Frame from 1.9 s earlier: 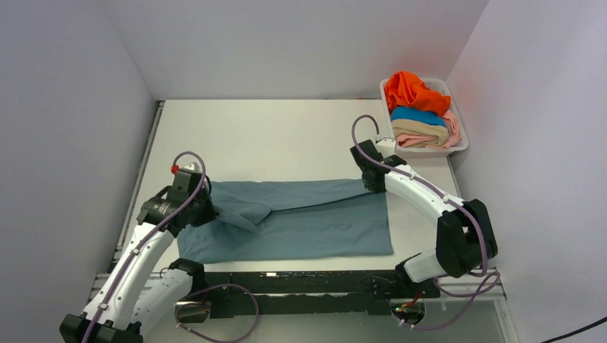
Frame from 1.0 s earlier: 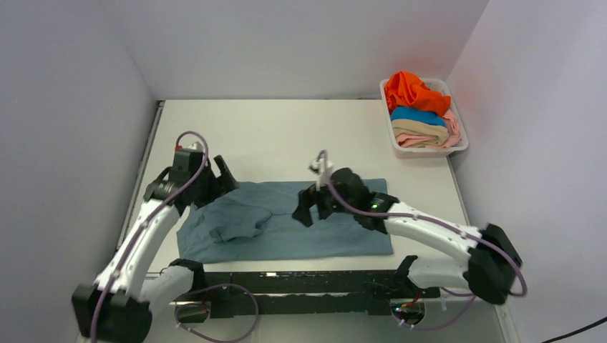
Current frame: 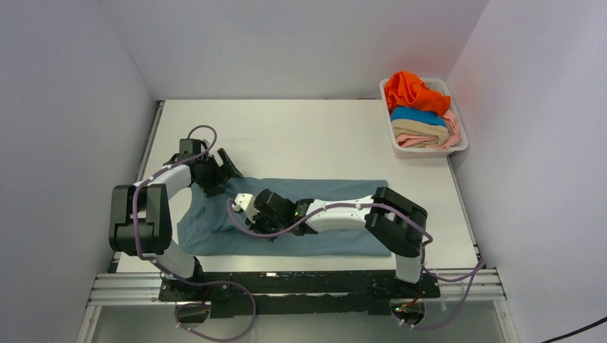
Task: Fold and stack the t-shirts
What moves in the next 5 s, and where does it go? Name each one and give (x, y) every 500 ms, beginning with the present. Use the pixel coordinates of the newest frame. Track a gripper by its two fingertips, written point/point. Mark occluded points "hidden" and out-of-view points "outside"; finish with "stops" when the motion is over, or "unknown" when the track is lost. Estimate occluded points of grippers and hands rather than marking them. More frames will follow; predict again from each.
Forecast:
grey-blue t-shirt: (284, 217) (284, 217) (284, 217) (284, 216) (283, 216) (283, 216) (283, 216) (286, 206) (290, 196) (283, 183) (282, 180)
robot's left gripper: (223, 191)/(242, 176) (223, 190)/(242, 177) (223, 190)/(242, 177) (224, 189)/(242, 176) (224, 188)/(243, 175) (221, 187)/(241, 173) (233, 214)/(256, 203) (256, 162)/(276, 151) (295, 135)/(312, 126) (277, 127)/(292, 112) (272, 120)/(288, 108)
robot's right gripper: (257, 236)/(257, 236) (272, 252)/(274, 242) (245, 227)/(261, 204) (228, 234)/(243, 215) (219, 266)/(226, 242) (243, 237)/(256, 216) (318, 189)/(343, 190) (306, 210)/(328, 207) (268, 245)/(289, 234) (284, 225)/(310, 220) (311, 208)/(335, 213)

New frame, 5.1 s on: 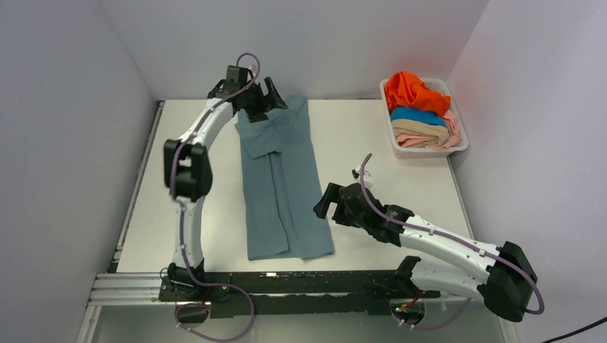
grey-blue t-shirt: (282, 180) (282, 180) (282, 180) (282, 181) (281, 180) (279, 169) (278, 161) (277, 156) stops
robot's left gripper: (270, 118)/(288, 107) (244, 221)/(268, 217) (246, 257)/(261, 252) (256, 253)/(256, 252) (255, 259)/(255, 259) (260, 231)/(260, 231) (244, 184)/(244, 184) (246, 162)/(247, 162) (244, 158)/(246, 157) (226, 157)/(248, 146) (226, 212)/(246, 200)
robot's right gripper: (314, 209)/(338, 215) (322, 240)/(341, 244) (323, 245)/(332, 248) (324, 248)/(327, 249) (323, 256)/(323, 257) (312, 225)/(313, 225) (308, 176)/(308, 176) (309, 159)/(309, 159) (306, 152)/(307, 153) (299, 148)/(322, 151) (310, 192)/(332, 197)

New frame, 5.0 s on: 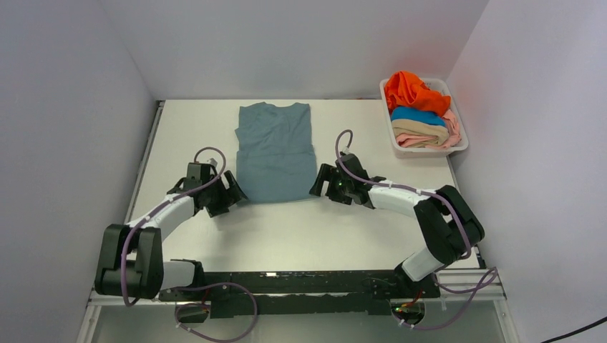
grey-blue t-shirt: (276, 153) (276, 154) (278, 157) (285, 198) (283, 201) (282, 200) (282, 195) (283, 192) (284, 190) (284, 189) (284, 185)
robot's left gripper: (229, 209)/(247, 199) (243, 201)/(248, 197) (245, 209)/(245, 209) (238, 230)/(238, 230) (239, 214)/(239, 214) (237, 180)/(237, 179) (242, 168)/(242, 168) (243, 162)/(251, 157) (244, 148)/(264, 139) (261, 162)/(280, 153) (256, 156)/(276, 149)
robot's right gripper: (310, 192)/(330, 198) (308, 191)/(315, 193) (311, 203)/(311, 203) (315, 249)/(315, 249) (318, 229)/(318, 229) (321, 190)/(321, 190) (323, 178)/(324, 178) (320, 170)/(329, 175) (310, 165)/(331, 169) (301, 162)/(320, 169) (309, 158)/(332, 164)

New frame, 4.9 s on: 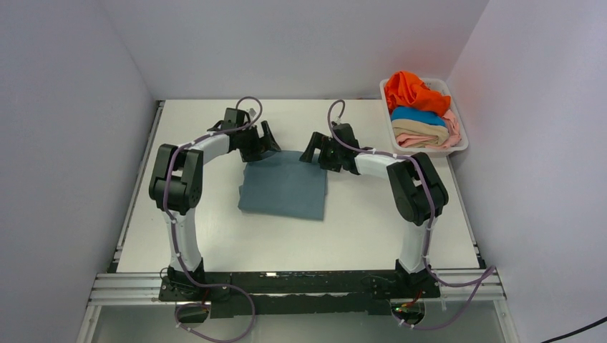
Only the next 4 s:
grey-blue t-shirt: (284, 185) (284, 185) (286, 183) (266, 168) (218, 146) (202, 141) stops
robot's left gripper: (261, 159)/(280, 150) (232, 140)/(256, 133) (244, 184)/(254, 181) (245, 166)/(245, 166) (190, 145)/(190, 145) (170, 140)/(170, 140) (146, 128)/(169, 114) (221, 172)/(244, 163) (226, 188)/(250, 183)
robot's right gripper: (301, 159)/(321, 166) (339, 154)/(363, 163) (355, 185)/(379, 194) (356, 190)/(381, 198) (354, 183)/(380, 188) (354, 185)/(380, 189) (355, 178)/(382, 184) (361, 181)/(386, 188) (365, 186)/(391, 193)

